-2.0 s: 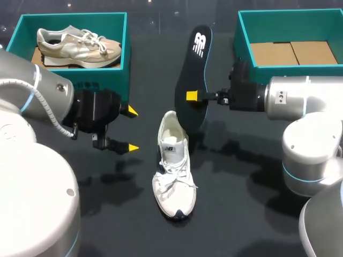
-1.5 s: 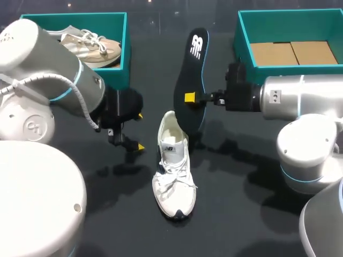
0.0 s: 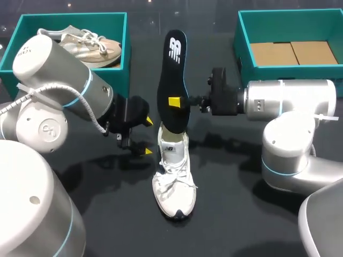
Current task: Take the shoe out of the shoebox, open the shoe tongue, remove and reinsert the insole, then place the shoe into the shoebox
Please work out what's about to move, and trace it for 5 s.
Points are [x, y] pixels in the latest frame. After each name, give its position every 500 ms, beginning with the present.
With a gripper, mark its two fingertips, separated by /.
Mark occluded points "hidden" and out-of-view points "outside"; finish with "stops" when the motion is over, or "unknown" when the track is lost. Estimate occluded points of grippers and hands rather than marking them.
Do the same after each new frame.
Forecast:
black insole: [173, 84] [173, 85] [174, 87] [173, 88] [172, 92] [174, 98] [176, 101] [177, 104] [176, 112] [175, 120] [174, 121]
robot's right gripper: [169, 102]/[169, 102] [169, 104]/[169, 104] [170, 105]/[170, 105] [167, 105]/[167, 105] [166, 109]/[166, 109] [168, 114]/[168, 113] [170, 112]/[170, 112] [171, 118]/[171, 118] [171, 129]/[171, 128] [171, 139]/[171, 139] [170, 140]/[171, 138]

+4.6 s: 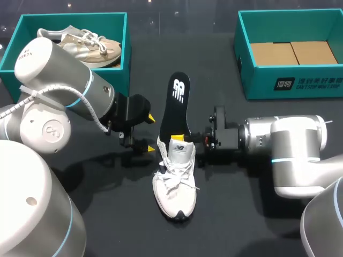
black insole: [175, 122] [174, 121] [172, 120] [172, 121] [172, 121] [172, 124] [172, 133] [173, 141] [173, 143] [173, 145] [173, 149]
robot's right gripper: [171, 141]/[171, 140] [170, 140]/[170, 137] [168, 136]/[168, 132] [167, 131]/[167, 127] [165, 124]/[165, 120] [165, 122]/[165, 122] [168, 136]/[168, 135] [166, 141]/[166, 138] [165, 132]/[164, 128] [164, 123]/[164, 123] [166, 136]/[165, 135]

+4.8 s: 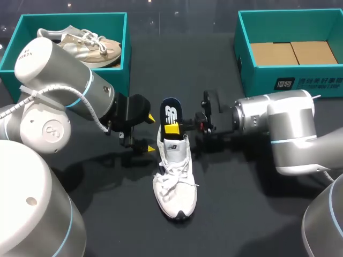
black insole: [173, 147] [173, 151] [173, 156] [173, 159] [173, 161] [173, 160] [173, 161] [173, 161] [173, 161] [173, 162] [174, 167]
robot's right gripper: [165, 130]/[164, 129] [166, 140]/[166, 140] [163, 132]/[162, 127] [163, 127]/[163, 127] [164, 141]/[164, 141] [162, 132]/[161, 127] [163, 127]/[163, 127] [163, 141]/[163, 140] [160, 136]/[162, 133] [164, 125]/[166, 122] [166, 136]/[166, 136]

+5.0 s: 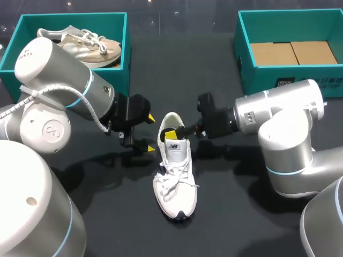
robot's left gripper: [152, 125]/[152, 150] [152, 125]/[152, 150] [152, 125]/[152, 150] [152, 125]/[152, 150] [153, 123]/[152, 148] [149, 120]/[147, 146] [133, 109]/[127, 135] [122, 99]/[114, 125] [111, 89]/[96, 113] [109, 83]/[90, 106] [103, 78]/[82, 100]
robot's right gripper: [166, 136]/[166, 136] [164, 138]/[167, 135] [164, 128]/[168, 123] [165, 135]/[165, 134] [167, 132]/[172, 126] [173, 125]/[180, 117] [183, 110]/[189, 104] [190, 104]/[190, 104] [180, 110]/[180, 110] [173, 114]/[173, 114] [170, 126]/[170, 126]

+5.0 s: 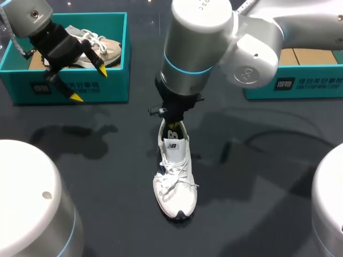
robot's right gripper: [170, 126]/[170, 126] [174, 133]/[174, 133] [174, 136]/[174, 136] [172, 140]/[173, 139] [175, 134]/[175, 134] [181, 144]/[181, 144] [176, 143]/[176, 143] [178, 141]/[179, 140] [173, 147]/[174, 146] [168, 141]/[168, 141] [170, 152]/[170, 152]

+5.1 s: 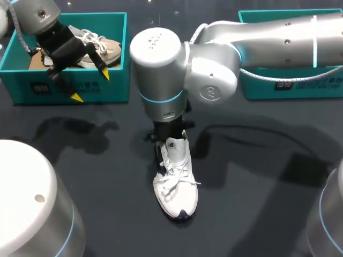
robot's right gripper: [171, 152]/[171, 152] [179, 142]/[179, 142] [176, 149]/[176, 149] [177, 154]/[177, 154] [172, 143]/[172, 143] [166, 149]/[174, 147] [156, 151]/[183, 144] [154, 154]/[182, 146] [154, 158]/[183, 149] [156, 162]/[186, 155] [159, 168]/[185, 162]

